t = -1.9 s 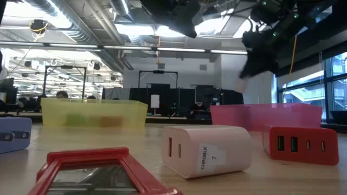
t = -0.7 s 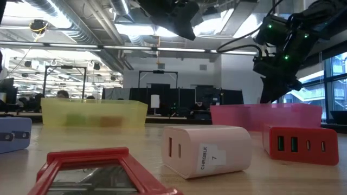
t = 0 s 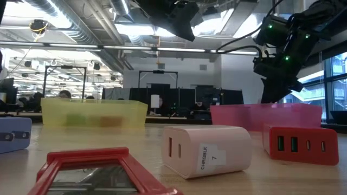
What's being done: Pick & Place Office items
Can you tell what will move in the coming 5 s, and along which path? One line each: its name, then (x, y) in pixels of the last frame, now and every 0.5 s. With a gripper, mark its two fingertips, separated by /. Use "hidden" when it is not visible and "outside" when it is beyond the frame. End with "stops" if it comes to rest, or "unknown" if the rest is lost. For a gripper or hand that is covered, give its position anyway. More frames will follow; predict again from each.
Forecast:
lavender blue charger: (13, 134) (13, 134) (13, 134) (13, 134) (13, 134) (15, 134) (19, 133) (34, 120) (116, 59) hidden (111, 55)
robot's left gripper: (183, 34)/(192, 39) (187, 39)/(197, 42) (165, 65)/(161, 47) (82, 67)/(51, 40) (36, 81)/outside (30, 119)/outside (33, 142)/outside (52, 127)/(30, 132) (123, 62)/(126, 65) (129, 22)/(135, 23) (116, 36)/(122, 39)
robot's right gripper: (261, 107)/(264, 107) (260, 106)/(264, 107) (258, 106)/(266, 107) (257, 105)/(267, 107) (257, 105)/(267, 107) (257, 105)/(267, 107) (257, 105)/(266, 107) (257, 105)/(266, 107) (243, 95)/(254, 99) (227, 78)/(237, 84) (213, 29)/(212, 44)

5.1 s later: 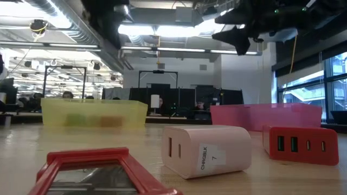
lavender blue charger: (111, 55) (121, 77) (108, 100) (98, 111) hidden hidden hidden hidden hidden hidden hidden
red four-port charger: (300, 145) (300, 145) (300, 145) (300, 145) (300, 145) (300, 145) (300, 145) (300, 145) (298, 144) (264, 106) (231, 69)
robot's left gripper: (113, 45)/(119, 48) (123, 81)/(129, 82) (112, 100)/(119, 101) (107, 107)/(116, 106) (117, 93)/(127, 90) (140, 54)/(142, 39) (140, 42)/(140, 23) (138, 39)/(138, 19) (137, 38)/(137, 18) (137, 39)/(137, 19) (137, 41)/(138, 21)
robot's right gripper: (214, 23)/(212, 37) (224, 6)/(216, 25) outside/(225, 9) outside/(226, 8) outside/(226, 8) (252, 42)/(243, 60) (304, 62)/(273, 79) outside/(268, 90) (331, 141)/(263, 132) (305, 162)/(254, 149) (257, 134)/(233, 121)

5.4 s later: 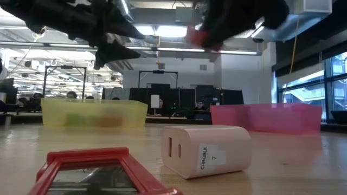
red four-port charger: (204, 39) (189, 29) (178, 21) (175, 21) (177, 25) (177, 26) (178, 31) (161, 63) (123, 84) (104, 93) (83, 106)
green charger: (75, 120) (75, 120) (75, 120) (75, 120) (75, 120) (75, 120) (75, 120) (75, 120) (75, 120) (75, 120) (68, 119)
robot's left gripper: (140, 57)/(145, 40) (153, 44)/(156, 22) (161, 30)/(164, 6) (182, 32)/(189, 9) (183, 31)/(187, 17) (183, 30)/(187, 18) (181, 33)/(185, 23) (166, 68)/(171, 63) (120, 87)/(126, 87) (107, 96)/(113, 97) (104, 95)/(115, 97)
robot's right gripper: (203, 52)/(196, 45) (186, 35)/(186, 26) (173, 29)/(174, 24) (171, 28)/(172, 22) (175, 32)/(176, 25) (175, 32)/(176, 25) (191, 28)/(192, 16) (255, 50)/(247, 50) (285, 74)/(274, 70) (306, 71)/(284, 74) (317, 70)/(291, 76)

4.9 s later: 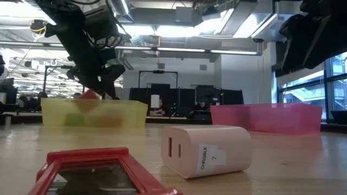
red four-port charger: (88, 101) (76, 114) stops
white charger: hidden hidden hidden hidden hidden (291, 69) (211, 60) (182, 54) (168, 49) (160, 44) (157, 43)
green charger: (74, 120) (59, 119) stops
robot's left gripper: (105, 95)/(114, 97) (112, 86)/(123, 85) (117, 81)/(127, 80) (127, 73)/(136, 72) (133, 69)/(141, 68) (135, 70)/(143, 68) (147, 62)/(153, 55) (158, 43)/(160, 30) (158, 43)/(161, 27) (157, 42)/(160, 25) (157, 46)/(161, 30)
robot's right gripper: (307, 70)/(285, 73) outside outside outside outside (291, 85)/(270, 84) (195, 65)/(200, 56) (176, 60)/(182, 51) (159, 54)/(164, 45) (152, 46)/(158, 38) (148, 45)/(154, 38)

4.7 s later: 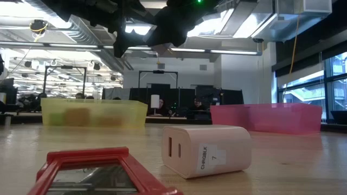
white charger: (157, 42) (157, 43) (158, 45) (157, 46) (158, 56) (131, 87) (102, 95) (93, 100) (84, 109) hidden hidden
robot's left gripper: (157, 43)/(161, 25) (159, 49)/(162, 36) (159, 49)/(162, 38) (160, 49)/(162, 39) (157, 58)/(161, 49) (130, 86)/(135, 84) (98, 93)/(104, 95) (91, 100)/(97, 102) (85, 105)/(92, 108) (102, 85)/(112, 87) (123, 72)/(132, 71)
robot's right gripper: (148, 45)/(155, 37) (148, 47)/(154, 40) (149, 50)/(156, 41) (162, 54)/(167, 43) (222, 35)/(227, 41) (275, 11)/(268, 31) (315, 18)/(294, 41) (327, 6)/(298, 36) (331, 4)/(300, 37) (336, 7)/(300, 41) outside/(306, 58)

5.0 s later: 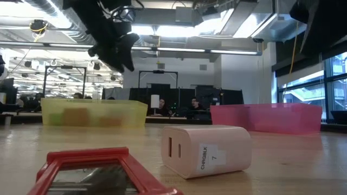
robot's left gripper: (123, 72)/(132, 71) (138, 65)/(146, 61) (140, 61)/(147, 56) (139, 61)/(145, 56) (138, 62)/(145, 56) (138, 62)/(145, 56) (158, 25)/(158, 5) outside (161, 4)/outside outside outside
robot's right gripper: outside/(306, 58) outside/(323, 44) outside outside outside outside outside outside outside outside outside

